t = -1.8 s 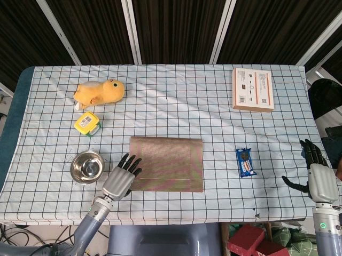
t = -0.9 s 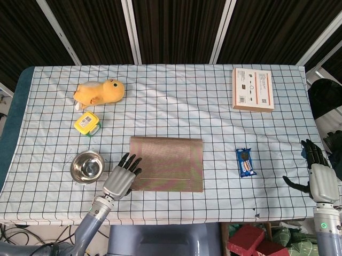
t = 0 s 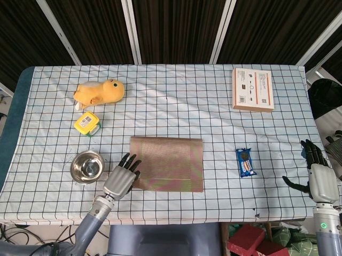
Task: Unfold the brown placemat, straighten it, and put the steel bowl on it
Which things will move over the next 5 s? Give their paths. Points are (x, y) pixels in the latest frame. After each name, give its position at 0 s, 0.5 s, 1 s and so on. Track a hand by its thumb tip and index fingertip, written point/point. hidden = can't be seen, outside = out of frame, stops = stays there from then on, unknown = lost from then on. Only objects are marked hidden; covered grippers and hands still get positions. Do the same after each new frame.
brown placemat: (167, 164) (166, 165) (160, 171) (156, 178) (155, 173) (153, 164) (153, 154) stops
left robot hand: (134, 183)/(139, 173) (133, 183)/(138, 174) (128, 191)/(131, 181) (126, 198)/(130, 188) (121, 163)/(123, 154) (119, 132)/(118, 123) (116, 116)/(108, 98) (105, 123)/(92, 88) (66, 154)/(53, 116) (49, 170)/(34, 131) (45, 173)/(29, 135)
right robot hand: (283, 177)/(301, 141) (283, 177)/(301, 141) (283, 177)/(301, 141) (283, 177)/(301, 141) (282, 176)/(301, 141) (282, 176)/(301, 141) (282, 177)/(300, 141) (282, 177)/(299, 142) (281, 178)/(298, 142) (270, 183)/(279, 145) (238, 189)/(234, 152)

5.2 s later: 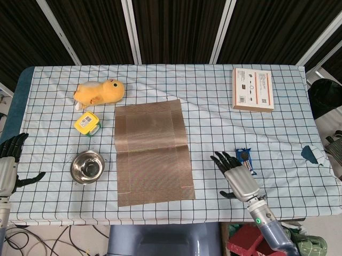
brown placemat: (153, 153) (153, 153) (153, 153) (153, 153) (153, 153) (153, 152) (152, 151) (152, 151) (152, 151) (154, 153) (161, 155)
right robot hand: (220, 192)/(211, 156) (204, 199)/(192, 164) (194, 204)/(183, 171) (188, 204)/(178, 172) (187, 202)/(177, 170) (184, 197)/(176, 169) (183, 195)/(178, 177) (182, 191)/(180, 183) (183, 189)/(181, 185) (185, 188)/(184, 185) (199, 183)/(198, 180)

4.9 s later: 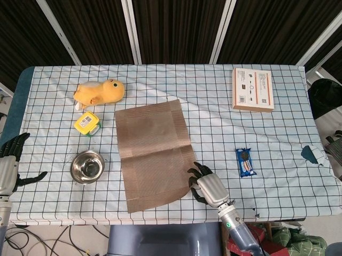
brown placemat: (157, 155) (177, 156) (193, 151) (199, 147) (203, 147) stops
left robot hand: (47, 172)/(30, 133) (48, 173)/(32, 134) (49, 173)/(32, 135) (48, 174)/(32, 135) (49, 175)/(33, 136) (52, 174)/(38, 136) (63, 171)/(55, 132) (103, 157)/(110, 120) (127, 157)/(138, 124) (129, 155)/(141, 124) (136, 153)/(149, 125)
right robot hand: (192, 188)/(190, 185) (228, 164)/(227, 160) (244, 143)/(242, 136) (248, 132)/(245, 123) (261, 140)/(256, 114) (275, 159)/(279, 122) (289, 178)/(306, 140) (286, 177)/(302, 140) stops

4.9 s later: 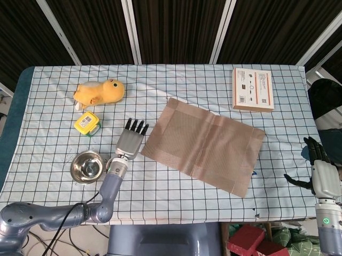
brown placemat: (203, 147) (203, 147) (206, 146) (208, 146) (210, 145) (211, 145) (212, 145) (212, 145) (211, 145) (206, 147) (202, 154)
left robot hand: (135, 154)/(148, 125) (141, 153)/(153, 126) (145, 153)/(158, 128) (147, 151)/(158, 130) (150, 149)/(159, 132) (151, 148)/(158, 134) (152, 148)/(157, 137) (152, 147)/(156, 137) (151, 147)/(155, 137) (148, 153)/(152, 143) (146, 173)/(151, 164)

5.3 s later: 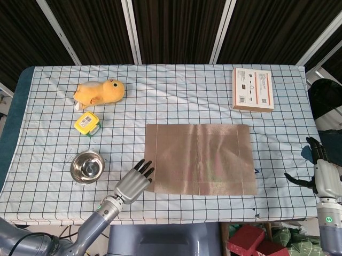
brown placemat: (199, 159) (193, 166) (187, 170) (184, 172) stops
steel bowl: (87, 167) (87, 167) (87, 167) (87, 167) (87, 167) (87, 167) (87, 167) (88, 165) (96, 162) (108, 157) (146, 148)
left robot hand: (146, 188)/(152, 180) (143, 202)/(150, 195) (135, 204)/(141, 196) (131, 208)/(139, 196) (120, 211)/(137, 187) (93, 194)/(101, 169) (78, 192)/(82, 169) (87, 182)/(91, 166) (92, 177)/(95, 164) (100, 171)/(103, 159) (136, 162)/(140, 150)

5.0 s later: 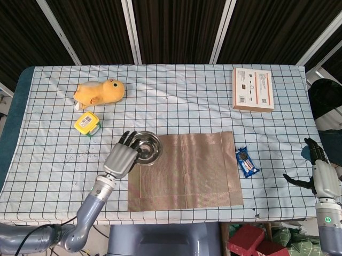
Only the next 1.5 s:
steel bowl: (146, 148) (172, 157) (176, 162) (176, 162)
left robot hand: (136, 162)/(140, 150) (164, 168)/(170, 158) (165, 173)/(174, 160) (156, 177)/(169, 155)

